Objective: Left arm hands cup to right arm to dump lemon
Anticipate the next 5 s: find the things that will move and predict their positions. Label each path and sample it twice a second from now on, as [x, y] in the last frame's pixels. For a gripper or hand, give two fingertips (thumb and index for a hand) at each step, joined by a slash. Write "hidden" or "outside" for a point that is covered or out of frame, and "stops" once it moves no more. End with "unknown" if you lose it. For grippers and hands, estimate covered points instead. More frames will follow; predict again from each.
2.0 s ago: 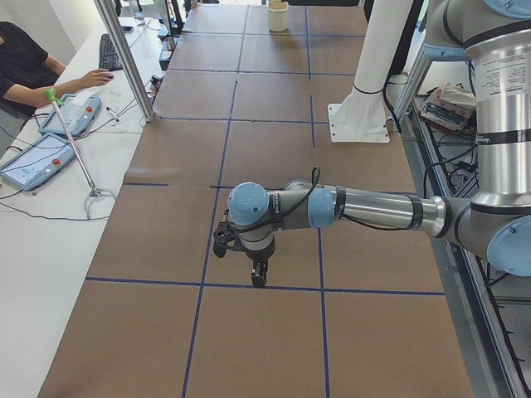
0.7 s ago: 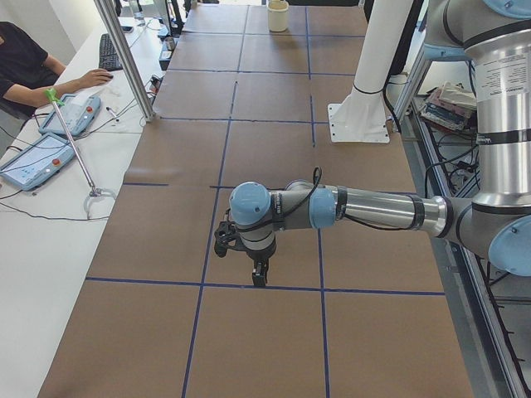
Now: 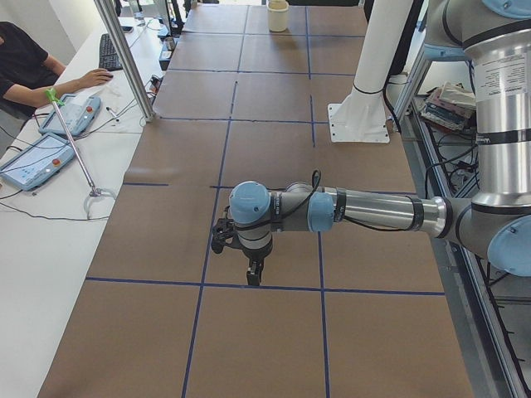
white cup with handle: hidden hidden hidden [254, 225] [254, 225] [249, 195] [244, 162] [239, 130] [238, 105] [245, 92] [255, 86]
robot's left gripper: [258, 279]/[263, 250] [254, 257]/[257, 230] [254, 239]/[254, 215] [254, 239]/[255, 217] [255, 233]/[255, 223] [249, 208]/[249, 207] [242, 163]/[242, 162] [247, 127]/[247, 126] [246, 105]/[245, 104] [254, 92]/[253, 91] [265, 85]/[264, 85]
robot's right gripper: [283, 3]/outside [284, 5]/outside [283, 6]/[281, 2] [283, 7]/[281, 3] [283, 9]/[279, 5] [273, 14]/[268, 9] [258, 31]/[252, 25] [258, 45]/[250, 39] [270, 69]/[261, 61] [277, 78]/[266, 68] [279, 81]/[268, 72]

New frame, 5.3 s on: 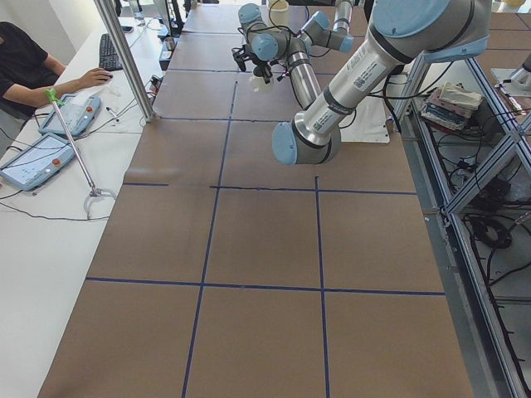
white cup with handle: [261, 83] [263, 80] [265, 78] [267, 77] [268, 72] [269, 51] [271, 31] [273, 18] [274, 12] [275, 7] [276, 5]
robot's left gripper: [268, 83]/[268, 83] [273, 80]/[273, 80] [274, 78]/[273, 78] [275, 78]/[275, 77] [278, 80]/[274, 72] [281, 79]/[273, 64] [271, 85]/[263, 70] [267, 97]/[258, 81] stops
robot's right gripper: [279, 82]/[268, 72] [279, 82]/[268, 73] [279, 83]/[268, 74] [278, 83]/[268, 74] [278, 83]/[268, 74] [277, 82]/[267, 73] [276, 66]/[268, 56] [270, 39]/[265, 29] [273, 25]/[270, 17] [282, 14]/[280, 13] [284, 1]/[285, 10]

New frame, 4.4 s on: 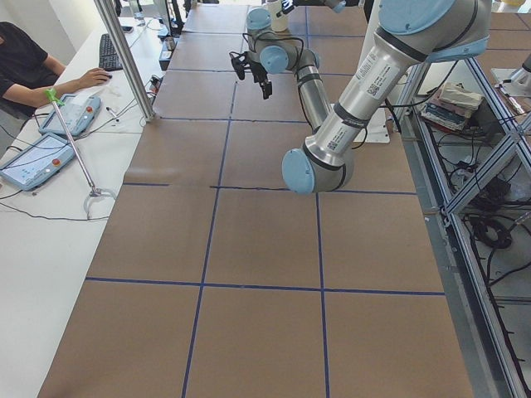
white cup with handle: [275, 7] [275, 6] [276, 4] [277, 4] [277, 4] [276, 4] [274, 4] [273, 4] [265, 7] [255, 12] [246, 19]
robot's right gripper: [280, 16]/[279, 14] [285, 3]/[285, 11] outside/[283, 8] outside/[286, 4] outside/[286, 3] outside outside outside/[282, 7] outside/[271, 15] [257, 3]/[262, 18] [243, 15]/[248, 29]

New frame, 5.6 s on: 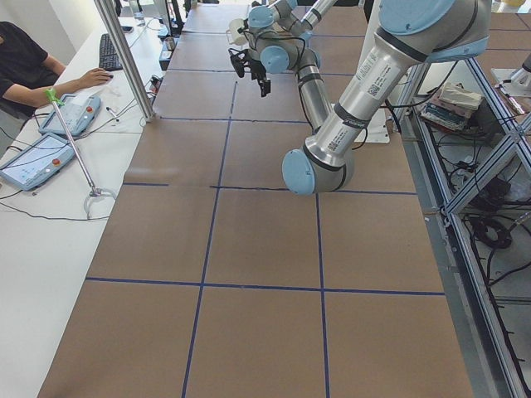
white cup with handle: [238, 32] [243, 51] [247, 71] [250, 78] [252, 79] [253, 80] [255, 81] [257, 82] [259, 83] [257, 95] [255, 110]
person's hand: [105, 73]/[113, 75] [99, 69]/[106, 69] [93, 65]/[100, 63] [72, 56]/[76, 52] [42, 44]/[43, 38] [12, 31]/[10, 25] [4, 28]/[1, 21] stops
robot's left gripper: [263, 96]/[254, 80] [259, 92]/[250, 77] [256, 88]/[248, 73] [259, 86]/[251, 72] [264, 86]/[257, 73] [265, 87]/[259, 75] [263, 82]/[262, 81] [264, 81]/[263, 80] [265, 83]/[265, 82] [263, 83]/[262, 82] [258, 105]/[258, 104]
robot's right gripper: [242, 39]/[244, 47] [247, 63]/[245, 62] [256, 85]/[251, 78] [260, 94]/[254, 83] [261, 93]/[255, 82] [263, 91]/[256, 79] [266, 93]/[259, 80] [269, 95]/[261, 82] [270, 96]/[262, 83] [270, 96]/[262, 83] [265, 94]/[258, 81]

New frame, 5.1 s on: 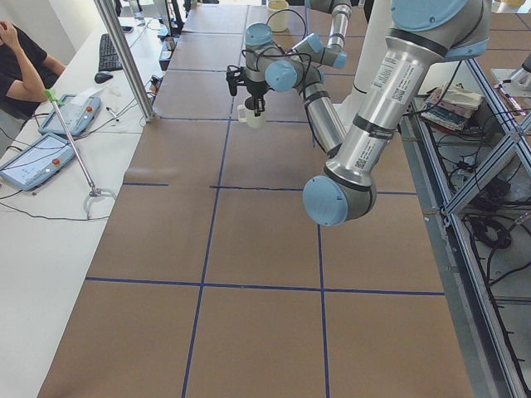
white cup with handle: [254, 114] [249, 148] [245, 182] [241, 214] [248, 217] [255, 220] [261, 223] stops
robot's left gripper: [257, 115]/[257, 114] [247, 162]/[247, 161] [239, 197]/[239, 196] [241, 218]/[241, 217] [246, 229]/[246, 228] [253, 225]/[253, 224] [259, 226]/[259, 225] [261, 225]/[262, 209] [262, 219]/[265, 196] [256, 238]/[262, 214] [254, 259]/[260, 232]
robot's right gripper: [263, 92]/[256, 80] [249, 81]/[242, 69] [242, 61]/[237, 51] [250, 38]/[247, 32] [256, 30]/[254, 26] [257, 30]/[255, 25] [257, 30]/[255, 25] [258, 29]/[256, 25] [270, 25]/[269, 21] [283, 22]/[282, 17] [287, 13]/[285, 8]

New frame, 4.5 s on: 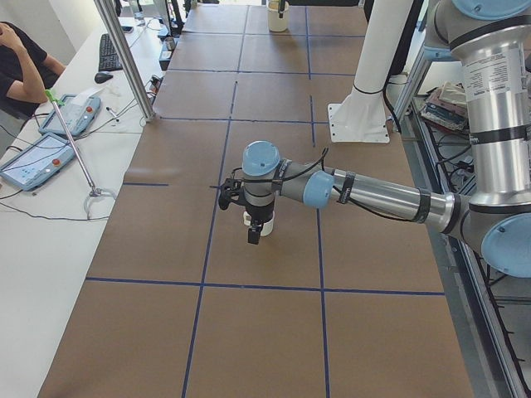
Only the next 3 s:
robot's left gripper: [255, 240]/[262, 215] [254, 262]/[260, 234] [260, 276]/[265, 247] [266, 276]/[269, 246] [265, 272]/[269, 243] [267, 273]/[271, 243] [268, 275]/[272, 246]
robot's right gripper: [283, 21]/[282, 17] [288, 13]/[286, 8] [293, 7]/[290, 2] stops

